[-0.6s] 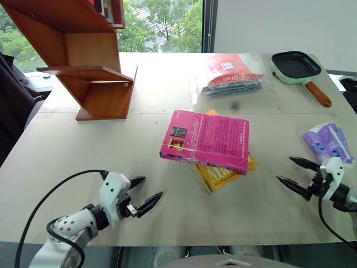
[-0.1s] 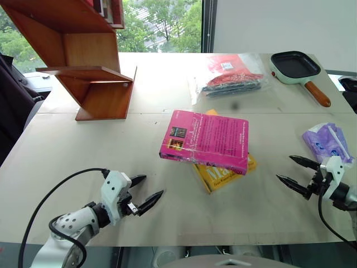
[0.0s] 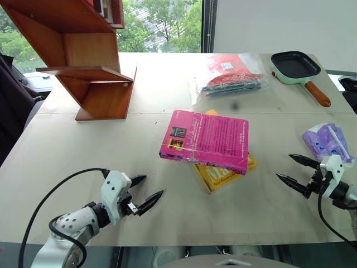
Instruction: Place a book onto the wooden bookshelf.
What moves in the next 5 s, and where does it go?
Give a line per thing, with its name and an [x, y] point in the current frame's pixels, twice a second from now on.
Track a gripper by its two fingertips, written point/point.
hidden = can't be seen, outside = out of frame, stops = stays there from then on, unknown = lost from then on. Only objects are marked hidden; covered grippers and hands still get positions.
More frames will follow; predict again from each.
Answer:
pink book: [205, 141] [203, 140] [201, 140] [199, 140] [196, 144] [193, 147] [194, 148] [197, 148] [200, 147] [203, 147] [206, 146]
left gripper: [147, 176]/[164, 190] [139, 168]/[155, 186] [130, 160]/[145, 183] [126, 155]/[139, 181] [122, 158]/[136, 184] [119, 161]/[132, 186] [123, 161]/[137, 183] [146, 170]/[160, 181] [177, 163]/[178, 166] [186, 154]/[185, 160] [197, 148]/[193, 156]
right gripper: [288, 155]/[276, 173] [271, 138]/[262, 151] [253, 121]/[249, 128] [238, 111]/[237, 113] [233, 120]/[233, 122] [229, 129]/[229, 132] [232, 130]/[231, 132] [254, 127]/[253, 129] [283, 143]/[284, 167] [298, 152]/[298, 186] [302, 151]/[299, 187]

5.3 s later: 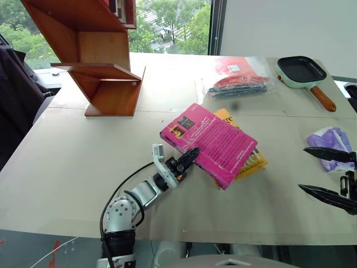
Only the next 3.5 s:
pink book: [209, 145] [166, 89] [143, 73] [120, 56] [98, 50] [85, 50] [78, 43] [75, 54]
left gripper: [200, 148]/[196, 154] [170, 114]/[167, 116] [142, 86]/[140, 91] [114, 57]/[114, 66] [90, 46]/[90, 56] [80, 44]/[80, 54] [68, 32]/[68, 49] [47, 35]/[46, 62]
right gripper: [303, 149]/[298, 184] [289, 130]/[285, 163] [283, 105]/[280, 135] [278, 80]/[276, 107] [273, 70]/[271, 95] [270, 71]/[266, 95] [269, 72]/[264, 95] [269, 72]/[263, 94]

